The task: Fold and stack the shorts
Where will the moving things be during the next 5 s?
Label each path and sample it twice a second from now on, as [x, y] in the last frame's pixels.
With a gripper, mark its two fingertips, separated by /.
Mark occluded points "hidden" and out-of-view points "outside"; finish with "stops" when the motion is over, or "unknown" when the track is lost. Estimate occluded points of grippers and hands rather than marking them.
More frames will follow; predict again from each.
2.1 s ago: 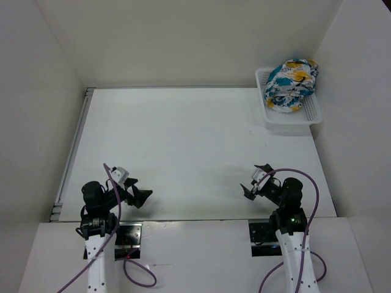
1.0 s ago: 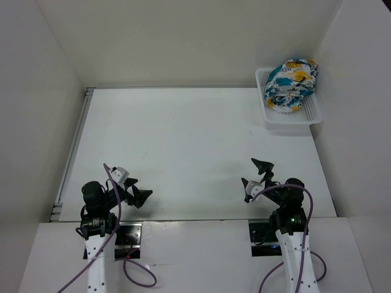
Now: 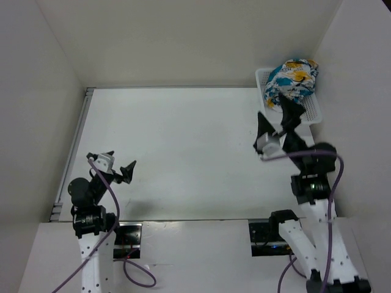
white, teal and yellow printed shorts: [291, 85] [291, 85] [291, 85] [291, 85] [288, 78] [250, 68] [170, 126] [152, 159] stops
robot's left gripper: [115, 151]/[135, 160] [109, 120]/[128, 122] [114, 124]/[132, 124] [127, 122]/[143, 123] [131, 114]/[147, 115] [122, 114]/[140, 117] [106, 132]/[127, 135] [104, 135]/[125, 137] [117, 152]/[137, 155] [108, 155]/[129, 157] [106, 159]/[127, 160]
robot's right gripper: [258, 111]/[276, 93] [243, 81]/[263, 70] [277, 79]/[294, 84] [281, 83]/[289, 87] [291, 61]/[291, 61] [238, 21]/[238, 21] [161, 84]/[170, 80] [184, 123]/[203, 110] [204, 164]/[210, 153] [180, 159]/[187, 152] [188, 159]/[188, 159]

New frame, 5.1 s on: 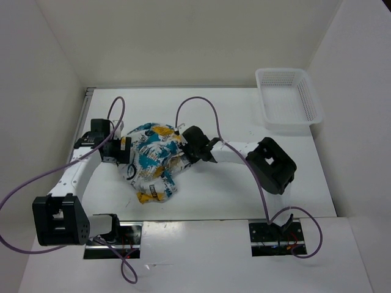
white, teal and yellow printed shorts: [152, 159] [174, 130] [176, 128] [175, 128] [175, 122] [174, 113] [173, 104] [167, 111] [160, 129] [166, 143] [169, 144]
robot's left gripper: [108, 160]/[128, 161] [111, 144]/[131, 146] [112, 146]/[132, 148] [113, 149]/[133, 151] [118, 132]/[138, 135] [133, 124]/[151, 129] [133, 134]/[150, 138] [136, 116]/[136, 116] [132, 100]/[148, 102] [127, 142]/[145, 148] [133, 158]/[148, 163]
robot's right gripper: [189, 157]/[189, 157] [207, 104]/[225, 99] [207, 127]/[221, 122] [209, 135]/[215, 134] [194, 111]/[194, 111] [157, 54]/[157, 54] [157, 55]/[157, 55] [162, 72]/[162, 72] [194, 116]/[194, 116] [205, 128]/[205, 128] [209, 132]/[209, 132]

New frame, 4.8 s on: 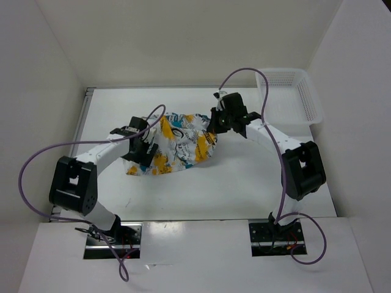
white, teal and yellow printed shorts: [168, 143] [169, 145] [169, 145] [171, 146] [171, 140] [172, 77] [193, 104] [195, 128] [196, 130] [196, 133] [192, 144]
robot's left gripper: [130, 160]/[147, 166] [136, 152]/[146, 154] [137, 158]/[147, 158] [145, 163]/[145, 163] [136, 138]/[136, 138] [91, 42]/[91, 42] [111, 95]/[111, 95] [140, 134]/[148, 135] [146, 157]/[154, 159] [141, 165]/[143, 166] [135, 172]/[138, 173]
robot's right gripper: [208, 130]/[208, 130] [210, 135]/[210, 135] [211, 135]/[211, 135] [211, 136]/[211, 136] [213, 133]/[213, 133] [220, 40]/[220, 40] [222, 111]/[222, 111] [230, 150]/[230, 150] [234, 153]/[234, 153] [233, 160]/[235, 159] [226, 159]/[238, 146]

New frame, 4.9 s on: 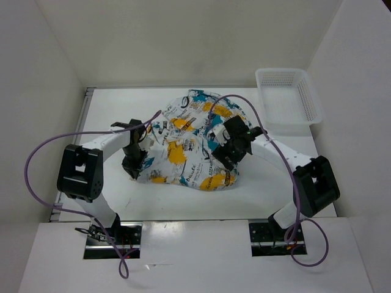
white, teal and yellow printed shorts: [192, 143] [192, 145] [187, 151] stops
robot's left gripper: [135, 178]/[137, 178] [141, 154]/[147, 157] [133, 172]/[140, 174] [125, 162]/[137, 165] [159, 91]/[170, 94] [170, 87]/[180, 91] [165, 103]/[176, 106] [163, 94]/[174, 97] [169, 101]/[178, 103] [173, 100]/[173, 100] [177, 97]/[177, 97]
robot's right gripper: [227, 167]/[238, 153] [216, 126]/[224, 120] [213, 119]/[223, 114] [214, 118]/[225, 113] [229, 116]/[239, 113] [240, 127]/[249, 125] [238, 129]/[247, 127] [237, 133]/[246, 131] [238, 133]/[247, 131] [239, 134]/[246, 133] [241, 134]/[246, 133]

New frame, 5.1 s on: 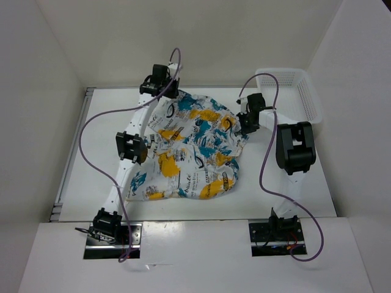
white, teal and yellow printed shorts: [186, 151] [186, 149] [185, 156] [182, 164] [179, 171] [179, 178] [180, 182] [180, 184] [180, 184] [185, 175] [185, 152]
robot's left gripper: [178, 94]/[178, 94] [178, 90]/[178, 90] [154, 121]/[154, 121] [125, 140]/[125, 140] [124, 181]/[124, 181] [119, 173]/[119, 173] [126, 188]/[130, 189] [123, 171]/[133, 173] [127, 155]/[142, 156] [142, 161]/[143, 161] [139, 116]/[143, 116]
robot's right gripper: [243, 134]/[243, 133] [242, 130]/[242, 130] [230, 121]/[230, 121] [236, 141]/[236, 141] [229, 166]/[229, 166] [234, 175]/[234, 175] [231, 197]/[225, 185] [213, 165]/[218, 145] [228, 163]/[239, 154] [227, 172]/[227, 171] [215, 116]/[219, 114]

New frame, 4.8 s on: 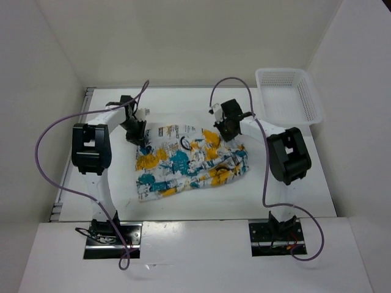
white, teal and yellow printed shorts: [187, 161] [182, 143] [178, 130] [179, 130] [180, 131] [180, 131] [180, 131] [180, 131] [180, 134] [179, 136] [178, 139]
robot's left gripper: [143, 147]/[143, 147] [130, 112]/[146, 113] [126, 136]/[143, 137] [135, 146]/[140, 146] [138, 148]/[138, 148] [129, 145]/[140, 145] [135, 147]/[140, 147] [137, 144]/[137, 144] [130, 137]/[130, 137] [132, 164]/[132, 164] [116, 155]/[130, 153]
robot's right gripper: [225, 139]/[225, 139] [213, 114]/[224, 109] [223, 121]/[233, 117] [222, 143]/[228, 142] [225, 137]/[226, 137] [224, 135]/[226, 135] [224, 136]/[226, 135] [224, 136]/[226, 135] [225, 136]/[227, 135] [227, 150]/[231, 145] [233, 137]/[242, 130]

